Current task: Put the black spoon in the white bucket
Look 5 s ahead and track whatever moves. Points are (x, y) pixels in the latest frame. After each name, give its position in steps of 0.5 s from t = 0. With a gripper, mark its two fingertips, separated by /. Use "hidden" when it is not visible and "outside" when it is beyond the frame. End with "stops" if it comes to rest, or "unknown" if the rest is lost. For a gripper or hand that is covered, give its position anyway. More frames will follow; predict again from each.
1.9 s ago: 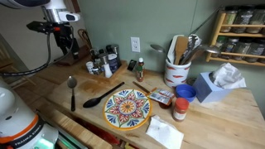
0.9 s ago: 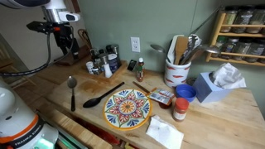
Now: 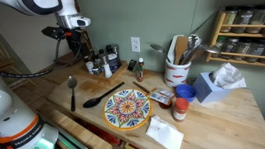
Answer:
gripper: (87, 62)/(78, 58) (88, 64)/(80, 60) (82, 80)/(74, 73) (89, 90)/(84, 79) (99, 102)/(92, 90) (98, 105)/(92, 93) (94, 111)/(90, 97) (93, 112)/(91, 97) (91, 113)/(89, 99) (91, 109)/(90, 103) (91, 105)/(91, 104)

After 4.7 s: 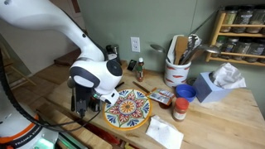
black spoon: (103, 96) (102, 94) (91, 85) (95, 57) (109, 43) (122, 34) (145, 29) (169, 24) (176, 33) (176, 40) (177, 39)
gripper: (91, 108)/(90, 105) (89, 104)/(89, 103) (77, 96)/(76, 96) (81, 59)/(80, 59) (98, 43)/(98, 43) (113, 30)/(112, 31) (145, 11)/(144, 12) (167, 4)/(167, 6) (177, 15)/(177, 17) (177, 21)/(177, 22) (178, 20)/(178, 21)

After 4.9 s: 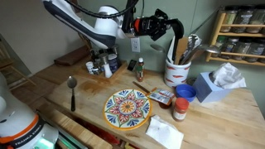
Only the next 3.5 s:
black spoon: (176, 39) (180, 42) (182, 50) (184, 55) stops
gripper: (178, 20)/(178, 22) (181, 23)/(181, 24) (181, 33)/(181, 35) (182, 18)/(181, 31) (179, 11)/(173, 29) (179, 11)/(166, 30) (165, 29)/(148, 44) (146, 40)/(129, 49)

